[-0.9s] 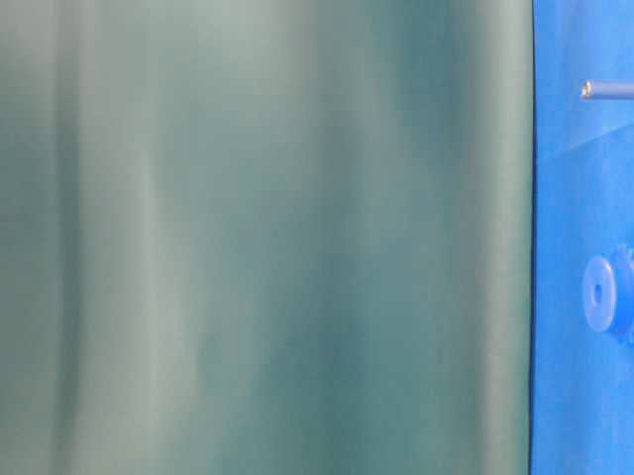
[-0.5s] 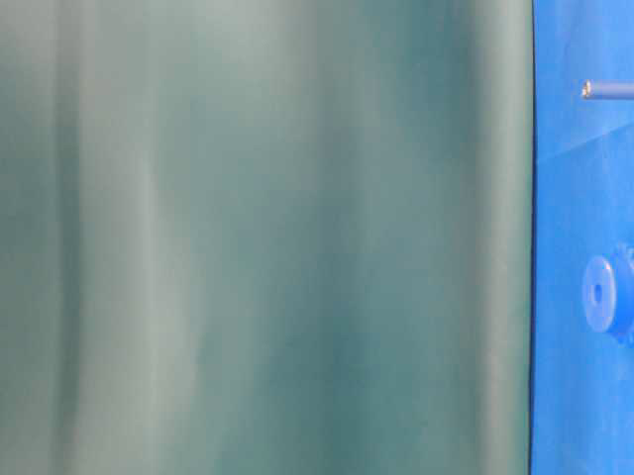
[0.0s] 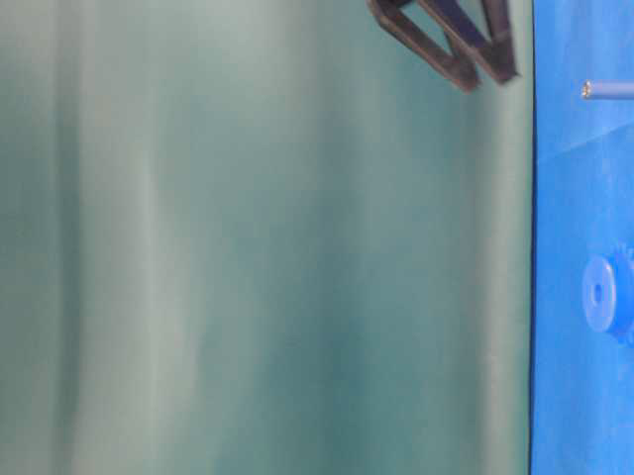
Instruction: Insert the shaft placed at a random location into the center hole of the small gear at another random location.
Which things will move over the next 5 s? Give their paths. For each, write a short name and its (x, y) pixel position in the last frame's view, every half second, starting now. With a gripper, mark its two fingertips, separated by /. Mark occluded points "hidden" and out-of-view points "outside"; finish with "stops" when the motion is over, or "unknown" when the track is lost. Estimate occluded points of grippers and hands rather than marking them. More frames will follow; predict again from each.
light blue cylindrical shaft: (622, 90) (622, 90) (622, 90) (618, 88) (573, 87) (542, 140) (537, 227) (538, 295) (558, 296) (543, 299) (539, 303)
black robot gripper: (510, 79)/(473, 88) (625, 94)/(577, 95) (609, 100)/(586, 101) (593, 101)/(582, 103) (545, 100)/(536, 102) (514, 153)/(506, 154) (508, 240)/(502, 240) (511, 309)/(505, 307) (532, 313)/(524, 311) (516, 316)/(509, 314) (512, 320)/(505, 318)

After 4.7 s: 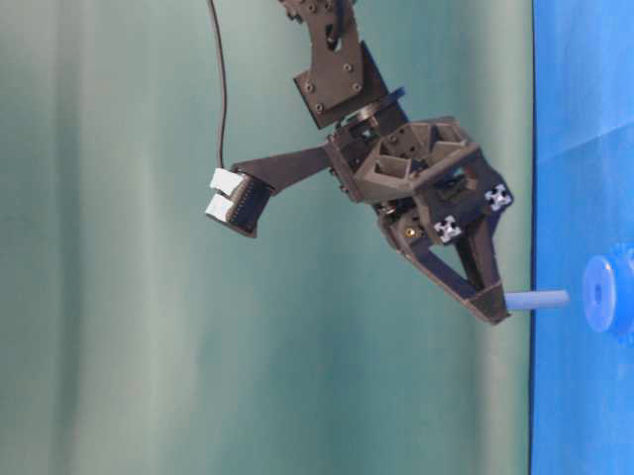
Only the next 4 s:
light blue cylindrical shaft: (530, 301) (544, 304) (558, 308) (535, 305) (564, 300) (598, 296) (621, 294) stops
black robot gripper: (503, 317)/(496, 315) (518, 322)/(511, 320) (532, 328)/(525, 324) (509, 323)/(502, 321) (538, 319)/(531, 317) (573, 317)/(565, 315) (597, 315)/(584, 311) (590, 315)/(555, 301) (543, 314)/(506, 296)

